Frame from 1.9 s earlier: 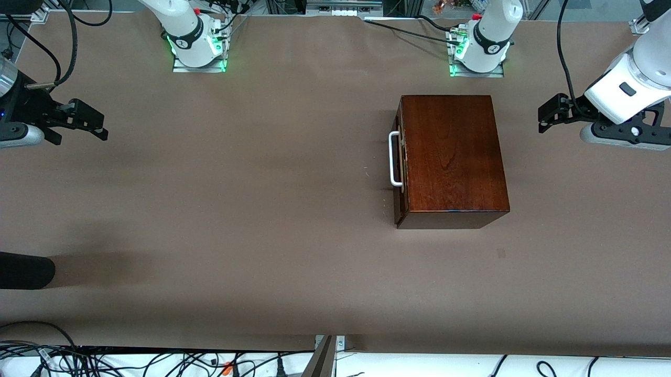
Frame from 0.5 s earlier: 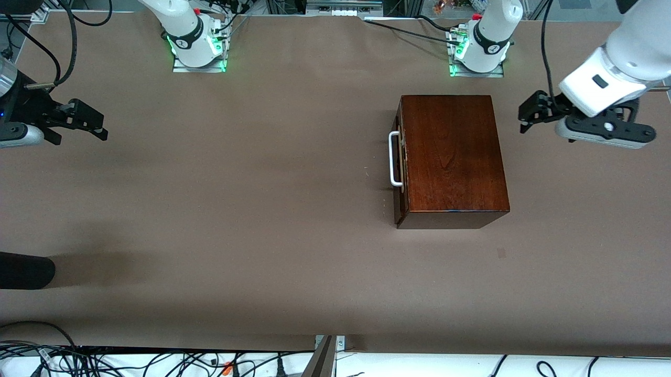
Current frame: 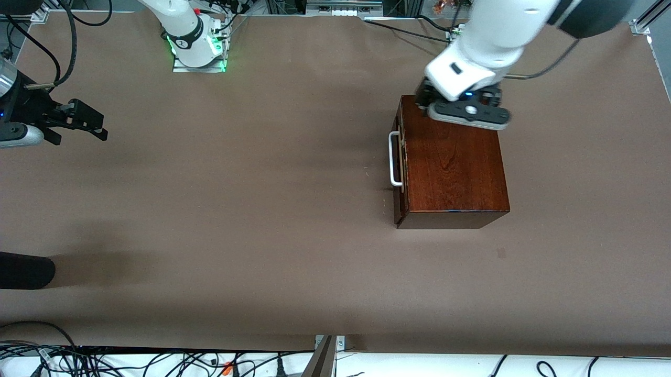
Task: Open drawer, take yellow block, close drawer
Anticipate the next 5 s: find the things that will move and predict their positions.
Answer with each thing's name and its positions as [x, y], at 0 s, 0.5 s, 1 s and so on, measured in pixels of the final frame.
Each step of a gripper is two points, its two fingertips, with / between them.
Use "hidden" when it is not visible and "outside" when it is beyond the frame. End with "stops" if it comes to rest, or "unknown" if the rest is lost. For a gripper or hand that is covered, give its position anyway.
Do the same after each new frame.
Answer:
wooden drawer with white handle: [440, 160] [440, 160] [440, 160] [440, 160] [440, 160] [440, 160] [440, 160] [440, 160] [432, 160] [425, 160] [419, 160]
robot's left gripper: [423, 113]/[464, 120] [341, 103]/[376, 108] [342, 126]/[373, 130] [353, 143]/[383, 143] [360, 151]/[389, 151] [365, 161]/[393, 158] [366, 165]/[393, 162] [365, 167]/[392, 164] [359, 167]/[387, 164] [344, 165]/[372, 164] [340, 164]/[368, 164]

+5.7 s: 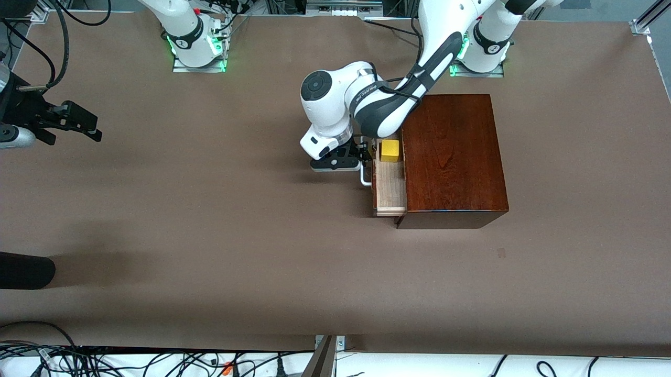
wooden drawer with white handle: [411, 160] [411, 160] [412, 160] [412, 160] [407, 160] [400, 160] [394, 160] stops
yellow block: [390, 150] [390, 150] [390, 150] [390, 150] [385, 150] [378, 150] [372, 150] stops
robot's left gripper: [334, 164]/[362, 163] [332, 164]/[361, 163] [332, 164]/[361, 163] [334, 165]/[363, 164] [334, 165]/[362, 164] [314, 152]/[343, 152] [300, 145]/[329, 146] [321, 130]/[355, 129] [407, 121]/[447, 123] [488, 122]/[530, 126] [550, 128]/[592, 136]
robot's right gripper: [56, 141]/[98, 138] [57, 141]/[99, 139] [61, 145]/[103, 143] [62, 145]/[104, 142] [54, 141]/[96, 137] [52, 140]/[94, 137] [53, 140]/[95, 136] [61, 131]/[102, 127] [129, 117]/[168, 102] [227, 114]/[259, 89] [317, 135]/[336, 108]

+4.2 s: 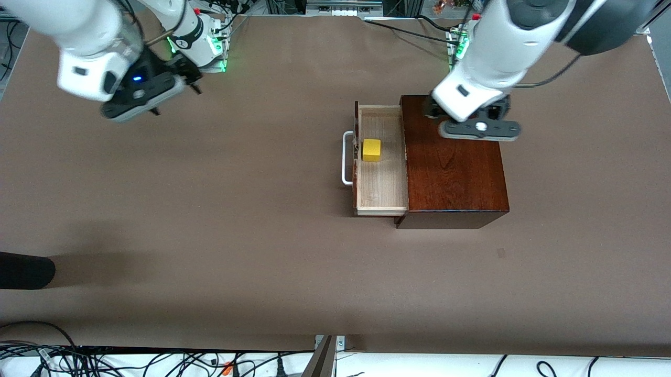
yellow block: [371, 150] [371, 150] [371, 150] [371, 150] [371, 150] [371, 150] [370, 151] [370, 152] [350, 149] [275, 168] [210, 189]
robot's left gripper: [435, 120]/[476, 122] [512, 125]/[555, 130] [551, 128]/[592, 136] [542, 127]/[584, 133] [544, 127]/[586, 133] [544, 128]/[587, 134] [545, 131]/[588, 138] [545, 133]/[588, 139] [545, 133]/[588, 139] [542, 133]/[585, 140] [514, 127]/[556, 138]
robot's right gripper: [159, 111]/[197, 91] [264, 123]/[291, 97] [335, 141]/[351, 115] [356, 162]/[365, 136] [365, 161]/[370, 135] [369, 163]/[372, 138] [369, 164]/[371, 148] [369, 162]/[371, 148] [354, 151]/[360, 135] [272, 179]/[288, 163] [198, 199]/[217, 188]

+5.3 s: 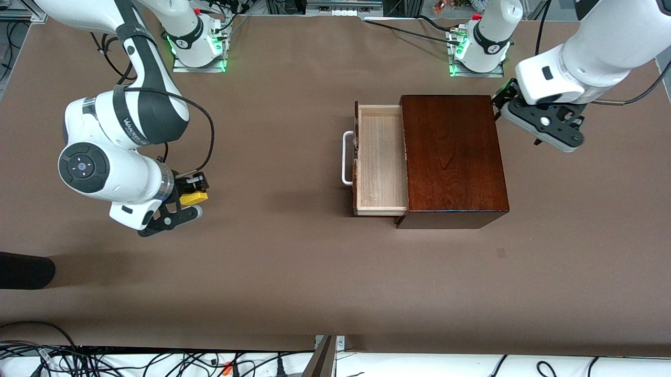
wooden drawer with white handle: [393, 160] [393, 160] [393, 160] [393, 160] [393, 160] [393, 160] [393, 160] [395, 160] [404, 160] [419, 160] [433, 160]
robot's left gripper: [497, 118]/[536, 140] [446, 101]/[466, 136] [372, 99]/[377, 132] [350, 110]/[349, 141] [343, 130]/[339, 158] [347, 138]/[342, 165] [350, 143]/[345, 169] [351, 143]/[347, 170] [363, 145]/[360, 172] [376, 149]/[374, 176] [394, 151]/[394, 180]
robot's right gripper: [182, 196]/[202, 189] [184, 199]/[201, 195] [183, 196]/[199, 193] [177, 197]/[194, 194] [151, 205]/[181, 202] [112, 184]/[149, 181] [88, 158]/[129, 155] [77, 147]/[120, 142] [64, 138]/[108, 133] [59, 133]/[103, 129] [55, 147]/[100, 142]

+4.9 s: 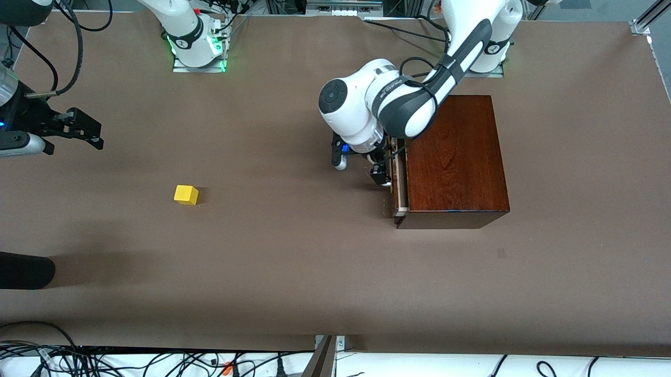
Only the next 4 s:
robot's left gripper: [389, 151]/[389, 179] [400, 151]/[401, 180] [402, 151]/[403, 179] [389, 145]/[393, 172] [357, 126]/[376, 148] [406, 112]/[446, 124] [492, 113]/[537, 119] [533, 128]/[577, 130] [542, 130]/[586, 132]

